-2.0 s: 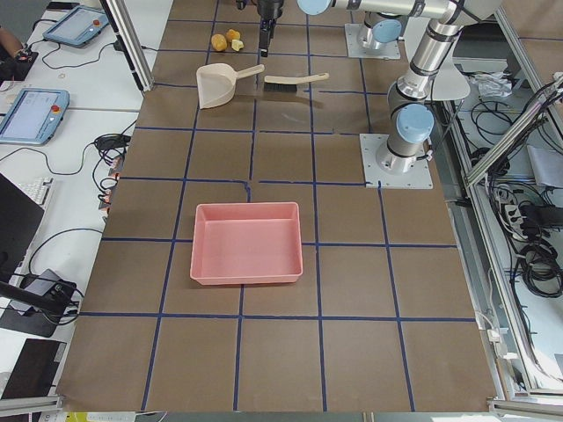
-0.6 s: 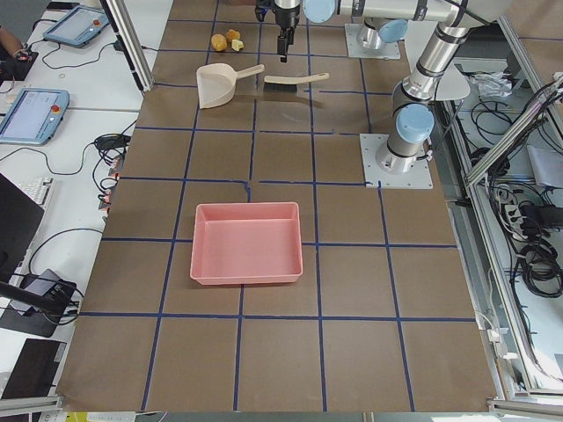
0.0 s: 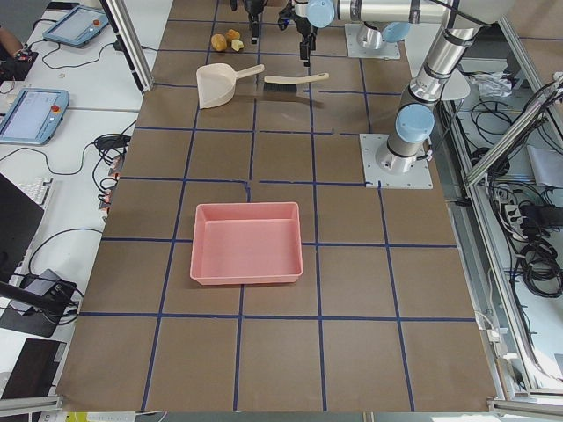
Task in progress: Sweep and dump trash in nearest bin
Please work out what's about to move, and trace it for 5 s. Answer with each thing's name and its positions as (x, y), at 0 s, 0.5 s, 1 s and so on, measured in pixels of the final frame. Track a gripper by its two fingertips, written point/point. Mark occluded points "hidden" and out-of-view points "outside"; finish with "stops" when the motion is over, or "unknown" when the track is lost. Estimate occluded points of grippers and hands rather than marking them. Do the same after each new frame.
beige hand brush with black bristles: (289, 83) (289, 83) (289, 83) (289, 83) (289, 82) (289, 81) (290, 80) (290, 77) (286, 74) (272, 68) (257, 63)
robot's left gripper: (308, 67)/(313, 51) (319, 72)/(323, 58) (321, 78)/(322, 64) (318, 82)/(319, 69) (318, 84)/(320, 72) (318, 84)/(320, 75) (319, 83)/(320, 79) (319, 80)/(319, 76) (322, 77)/(323, 73) (317, 72)/(317, 67) (299, 58)/(299, 54)
robot's right gripper: (255, 45)/(254, 32) (255, 62)/(253, 49) (255, 67)/(253, 55) stops

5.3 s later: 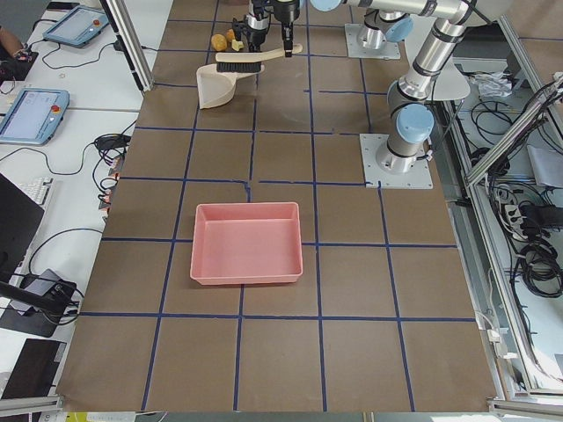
beige dustpan: (220, 84) (220, 84) (220, 84) (220, 84) (219, 82) (217, 78) (212, 60) (204, 33) (212, 21) (221, 12) (231, 3)
robot's right gripper: (256, 73)/(253, 60) (259, 79)/(255, 67) (260, 80)/(257, 71) (259, 79)/(257, 72) (258, 78)/(256, 72) (257, 74)/(255, 70) (252, 54)/(250, 50) (244, 22)/(242, 18) outside outside outside

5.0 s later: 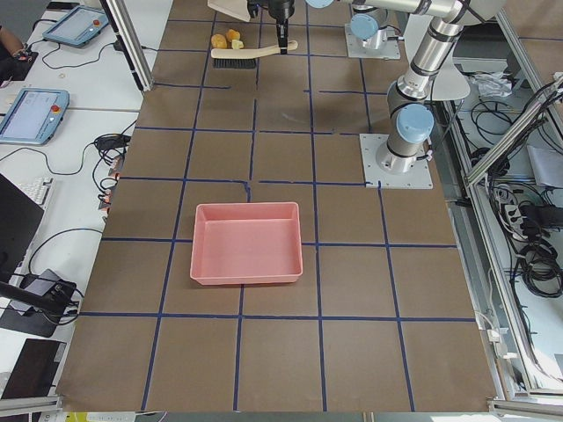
beige dustpan: (230, 3) (235, 6) (237, 11) (235, 17) stops
beige hand brush with black bristles: (245, 56) (245, 56) (246, 55) (246, 50) (245, 44) stops
robot's left gripper: (284, 54)/(284, 49) (285, 55)/(285, 49) (287, 53)/(287, 48) (280, 47)/(281, 43) (274, 39)/(274, 35) (277, 34)/(275, 30) (278, 36)/(276, 32) (277, 33)/(275, 30) (280, 34)/(278, 30) stops

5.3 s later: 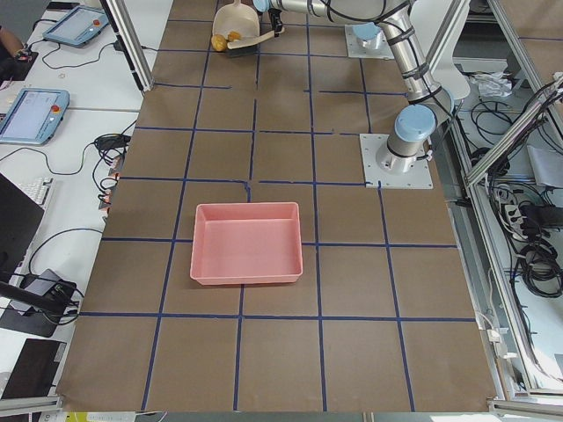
beige hand brush with black bristles: (248, 44) (245, 42) (243, 41) (246, 35) (249, 29) (248, 24) (240, 26) (226, 33) (212, 42) (215, 44) (225, 38)
orange potato-shaped lump: (219, 42) (217, 41) (214, 40) (213, 38) (213, 38) (213, 38) (213, 38) (213, 38) (213, 38) (214, 36) (219, 28)
small golden bread piece: (234, 36) (234, 33) (233, 29) (234, 24) (235, 21) (235, 18) (233, 18) (231, 18) stops
yellow sponge piece: (238, 43) (237, 38) (236, 33) (238, 28) hidden hidden hidden (235, 24) stops
robot's left gripper: (277, 37)/(275, 33) (275, 37)/(274, 33) (272, 37)/(271, 33) (272, 36)/(272, 32) (278, 33)/(278, 29) (276, 31)/(278, 28) (273, 31)/(274, 28) (253, 38)/(254, 35) (241, 46)/(241, 43) (243, 48)/(244, 46) (248, 45)/(251, 42)

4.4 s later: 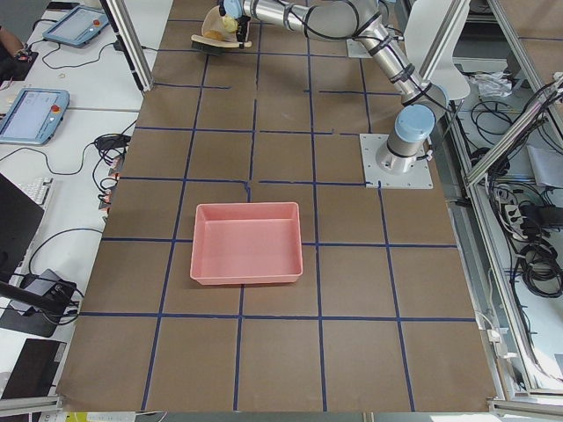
beige dustpan: (225, 23) (225, 23) (225, 23) (225, 23) (225, 23) (223, 18) (220, 9) hidden hidden hidden hidden
beige hand brush with black bristles: (214, 45) (223, 39) (230, 31) (233, 35) (236, 44) (249, 56) (273, 73) (281, 79) (283, 81) stops
orange potato-shaped lump: (213, 38) (218, 29) (224, 23) (226, 22) (225, 24) (223, 21) (221, 10) hidden hidden hidden hidden
small golden bread piece: (228, 20) (228, 19) (231, 17) (232, 16) (231, 16) (230, 13) (229, 3) hidden hidden hidden hidden
yellow sponge piece: (231, 26) (233, 26) (238, 24) (240, 23) (239, 24) (238, 20) (236, 10) hidden hidden hidden hidden
robot's left gripper: (242, 49)/(243, 46) (248, 46)/(250, 43) (251, 41)/(255, 39) (252, 40)/(256, 38) (256, 46)/(259, 44) (274, 61)/(276, 59) (306, 74)/(307, 71) (315, 76)/(315, 73) (314, 78)/(314, 75) stops

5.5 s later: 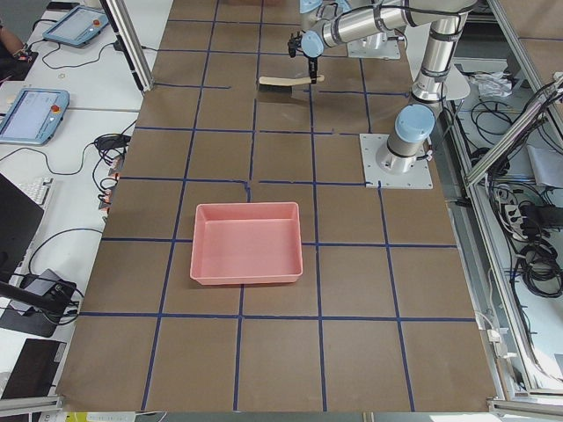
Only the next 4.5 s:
robot's left gripper: (314, 83)/(314, 79) (313, 83)/(313, 76) (305, 74)/(305, 64) (283, 56)/(285, 44) (266, 52)/(272, 36) (268, 53)/(274, 37) (269, 56)/(274, 39) stops

